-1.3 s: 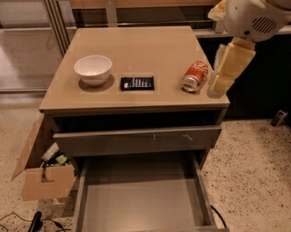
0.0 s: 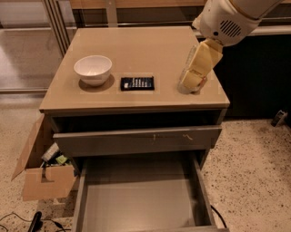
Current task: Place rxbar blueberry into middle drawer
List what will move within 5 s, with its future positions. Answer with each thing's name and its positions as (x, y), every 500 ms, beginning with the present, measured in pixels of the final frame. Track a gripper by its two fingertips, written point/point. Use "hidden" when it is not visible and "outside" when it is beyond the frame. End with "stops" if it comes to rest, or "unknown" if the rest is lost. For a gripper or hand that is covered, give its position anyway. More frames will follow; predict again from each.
robot gripper with yellow fingers: (183, 92)/(193, 24) (167, 99)/(183, 40) (156, 105)/(174, 52) (149, 106)/(165, 58) (143, 102)/(159, 58) (140, 100)/(159, 58) (135, 99)/(155, 59) (137, 101)/(157, 63) (135, 100)/(156, 67) (138, 89)/(158, 53) (141, 78)/(160, 40)

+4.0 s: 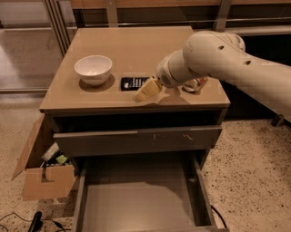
robot gripper with yellow fingers: (135, 100)/(156, 67) (138, 89)/(158, 53) (141, 78)/(160, 40) (139, 79)/(157, 39) (141, 81)/(155, 40) (142, 83)/(154, 42) (138, 85)/(150, 47) (132, 87)/(145, 53) (133, 91)/(145, 59) (136, 95)/(147, 64) (136, 98)/(147, 69)

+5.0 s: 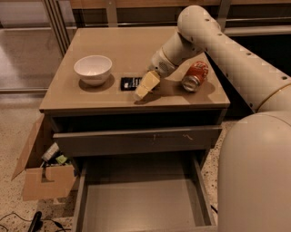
dark blue rxbar: (137, 84) (137, 84) (137, 84) (137, 84) (142, 84) (147, 83) (151, 82) (154, 85) (153, 104) stops
robot gripper with yellow fingers: (136, 98)/(147, 69) (135, 96)/(144, 73) (134, 94)/(141, 78) (134, 93)/(140, 79) (137, 90)/(143, 78) (141, 86)/(147, 77) (144, 84)/(149, 75) (148, 88)/(154, 78) (146, 108)/(157, 97) stops

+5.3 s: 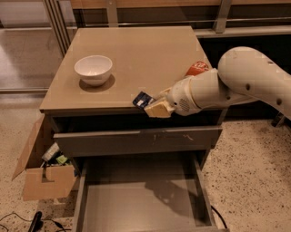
dark blue rxbar: (152, 105) (158, 125) (172, 131) (167, 130) (168, 137) (171, 148) (170, 154) (168, 154) (166, 157) (168, 162) (167, 168)
robot gripper with yellow fingers: (145, 109)/(156, 97) (149, 131)/(161, 114) (161, 137)/(173, 119) (157, 137)/(168, 119) (158, 144)/(169, 127) (161, 155)/(171, 140) (161, 160)/(170, 146) (160, 159)/(169, 146) (159, 162)/(167, 150) (161, 167)/(169, 155) (161, 172)/(168, 160)

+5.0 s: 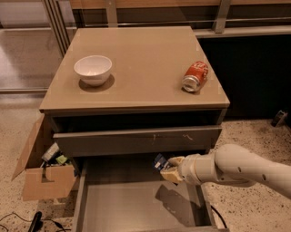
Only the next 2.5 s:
dark blue rxbar: (167, 168) (158, 176) (148, 187) (141, 196) (140, 198) (139, 199)
robot gripper with yellow fingers: (161, 172)/(168, 160) (152, 180)/(159, 169) (143, 190)/(150, 180) (136, 199)/(144, 189) (134, 202)/(143, 191) (134, 203)/(143, 192)

